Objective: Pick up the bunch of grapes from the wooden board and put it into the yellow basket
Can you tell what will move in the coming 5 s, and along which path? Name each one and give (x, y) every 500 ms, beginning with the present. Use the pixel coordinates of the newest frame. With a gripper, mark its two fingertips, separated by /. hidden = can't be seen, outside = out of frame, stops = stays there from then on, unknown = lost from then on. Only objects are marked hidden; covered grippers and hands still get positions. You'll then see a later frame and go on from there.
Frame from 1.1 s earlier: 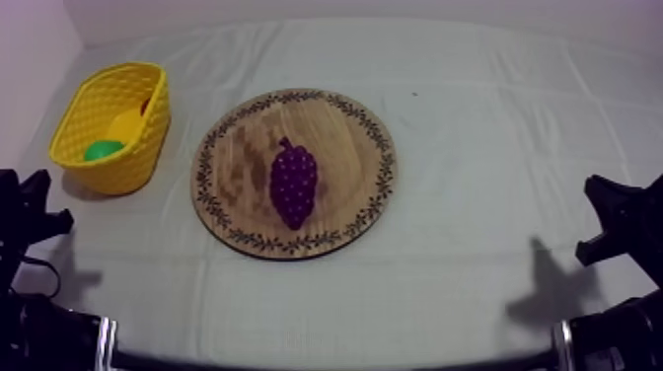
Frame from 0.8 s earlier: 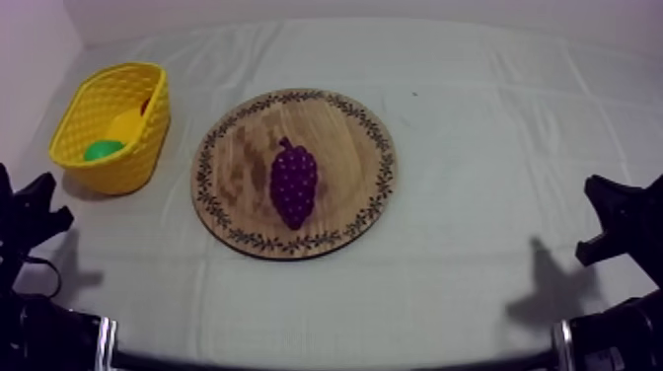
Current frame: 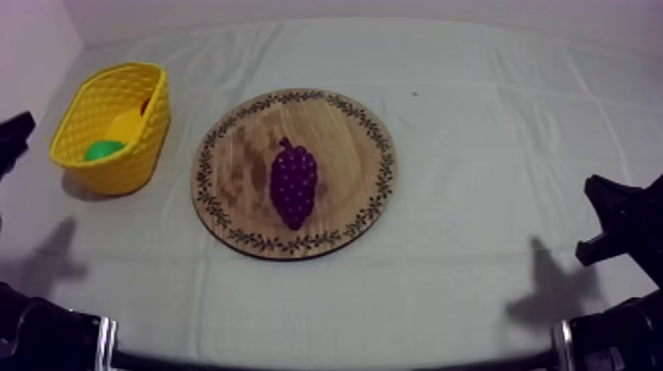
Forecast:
purple bunch of grapes: (293, 184) (293, 184) (293, 184) (293, 184) (293, 184) (293, 184) (293, 184) (293, 184) (289, 183) (283, 181) (277, 180)
robot's left gripper: (38, 129)/(38, 129) (45, 5)/(45, 5) outside outside (274, 38)/(284, 39) (219, 74)/(304, 76) (225, 134)/(303, 141) (242, 159)/(313, 164) (250, 173)/(318, 180) (256, 176)/(318, 184) (263, 173)/(307, 181)

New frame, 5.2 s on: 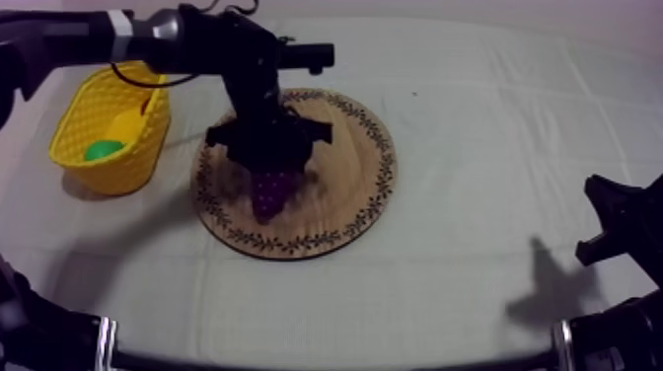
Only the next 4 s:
purple bunch of grapes: (275, 179) (186, 142) (118, 76) (100, 99) (93, 118) (122, 125) (115, 132) stops
robot's left gripper: (258, 165)/(302, 173) (189, 129)/(233, 138) (115, 67)/(157, 70) (81, 81)/(119, 80) (80, 112)/(118, 111) (66, 93)/(116, 82) (55, 57)/(58, 56) (19, 84)/(19, 84) (39, 154)/(39, 154)

